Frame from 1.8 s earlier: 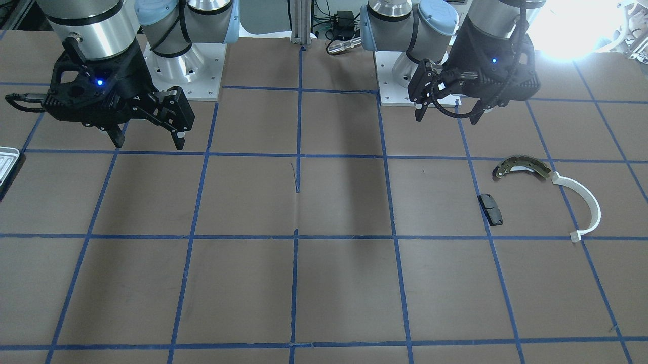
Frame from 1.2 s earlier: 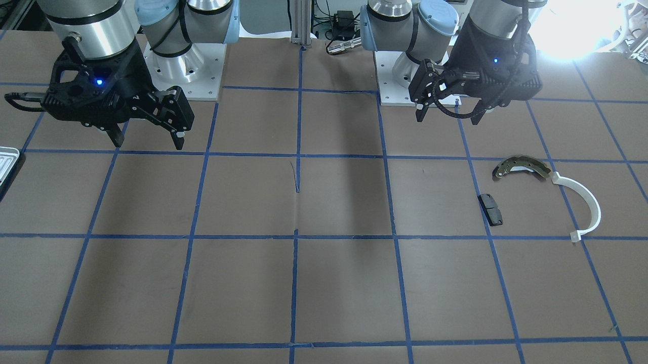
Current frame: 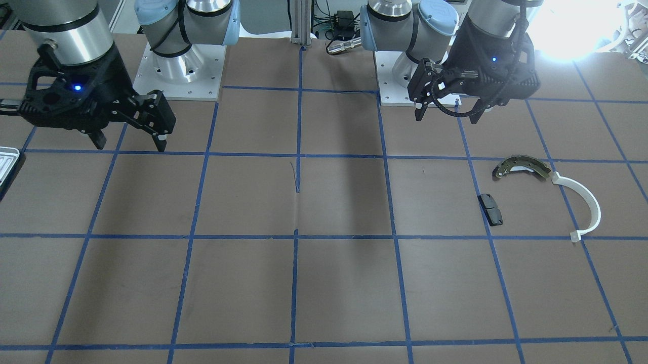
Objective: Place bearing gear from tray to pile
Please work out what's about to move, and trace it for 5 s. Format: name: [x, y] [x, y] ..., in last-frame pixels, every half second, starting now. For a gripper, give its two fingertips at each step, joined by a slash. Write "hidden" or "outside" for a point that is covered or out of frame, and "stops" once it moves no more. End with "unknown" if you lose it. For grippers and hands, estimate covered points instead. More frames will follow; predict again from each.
robot's right gripper: [159, 148]/[104, 145] [50, 141]/outside outside outside outside outside outside outside outside [46, 138]/[34, 141] [174, 161]/[163, 161]

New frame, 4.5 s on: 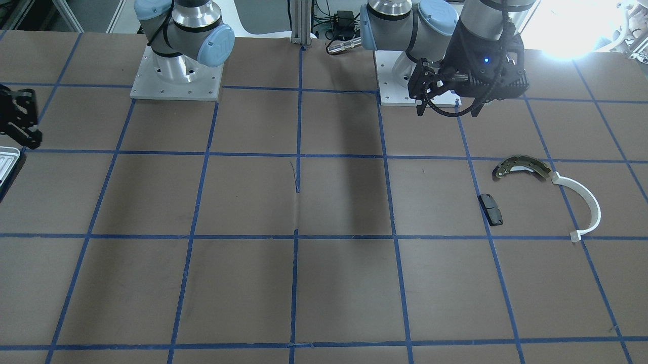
robot's left gripper: [470, 115]/[421, 114] [469, 114]/[420, 113] [470, 114]/[421, 113] [469, 114]/[420, 113] [468, 114]/[419, 113] [443, 135]/[396, 131] [366, 182]/[325, 178] [332, 201]/[296, 198] [327, 208]/[294, 206] [320, 216]/[292, 215] [316, 219]/[292, 219]
robot's right gripper: [44, 138]/[32, 141] [172, 160]/[161, 160] [277, 195]/[267, 195] [305, 209]/[295, 208] [294, 202]/[262, 201] [193, 174]/[147, 172] [78, 146]/[24, 152] [9, 138]/outside [5, 156]/outside [5, 163]/outside [2, 170]/outside

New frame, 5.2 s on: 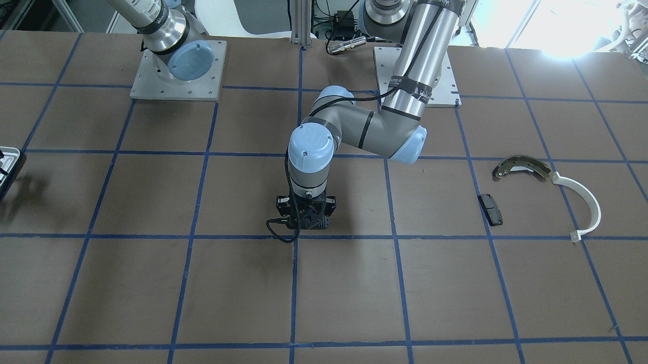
robot's left gripper: [312, 219]/[296, 219] [323, 218]/[312, 218] [434, 221]/[421, 220] [512, 217]/[501, 215] [525, 215]/[514, 214] [536, 219]/[509, 215] [513, 221]/[484, 217] [446, 217]/[413, 216] [378, 209]/[344, 210] [328, 203]/[295, 203] [323, 214]/[291, 216]
robot's right gripper: [2, 172]/outside outside outside [21, 147]/[15, 150] [111, 146]/[104, 149] [214, 176]/[207, 177] [293, 211]/[287, 212] [304, 216]/[288, 217] [270, 204]/[227, 201] [183, 166]/[131, 159] [177, 146]/[128, 138]

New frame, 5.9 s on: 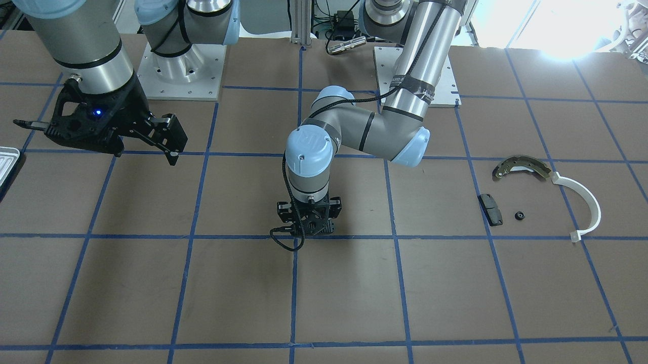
robot's left gripper: [321, 223]/[297, 225] [316, 225]/[302, 226] [330, 225]/[321, 225] [438, 223]/[427, 221] [543, 222]/[534, 220] [555, 225]/[546, 223] [540, 220]/[532, 217] [536, 219]/[527, 217] [540, 220]/[521, 214] [543, 220]/[518, 213] [523, 218]/[490, 211]

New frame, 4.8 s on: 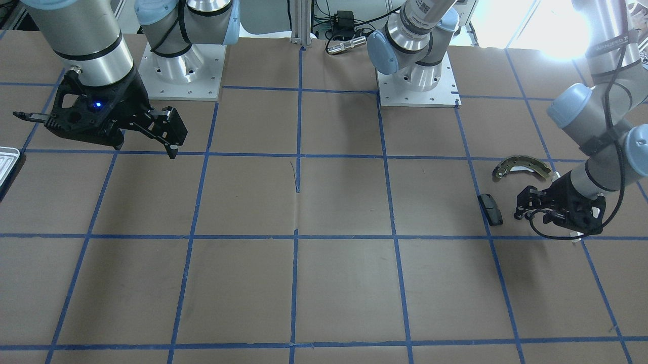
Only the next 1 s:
robot's left gripper: [536, 222]/[509, 215] [505, 205]/[466, 200] [462, 149]/[415, 149]

